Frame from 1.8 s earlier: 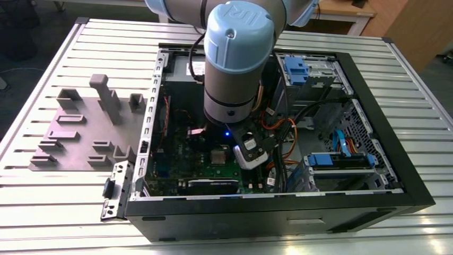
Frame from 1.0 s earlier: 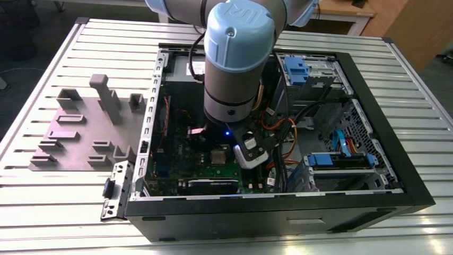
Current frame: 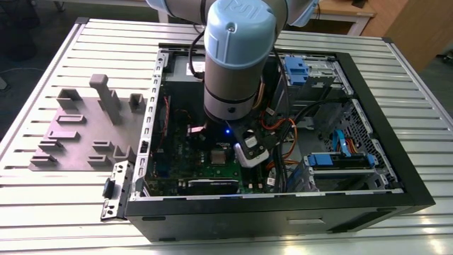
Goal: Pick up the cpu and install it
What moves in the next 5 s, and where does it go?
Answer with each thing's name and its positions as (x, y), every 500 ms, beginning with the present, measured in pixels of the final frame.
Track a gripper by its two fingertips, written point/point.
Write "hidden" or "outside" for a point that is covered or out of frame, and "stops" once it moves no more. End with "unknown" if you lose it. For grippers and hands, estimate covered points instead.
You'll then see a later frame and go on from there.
gripper: (234, 157)/(213, 158) (234, 156)/(214, 157) (230, 157)/(218, 157) (225, 157)/(222, 157) (224, 157)/(224, 157) (224, 157)/(224, 157) (224, 157)/(224, 157) (224, 156)/(224, 156) (224, 154)/(224, 154) stops

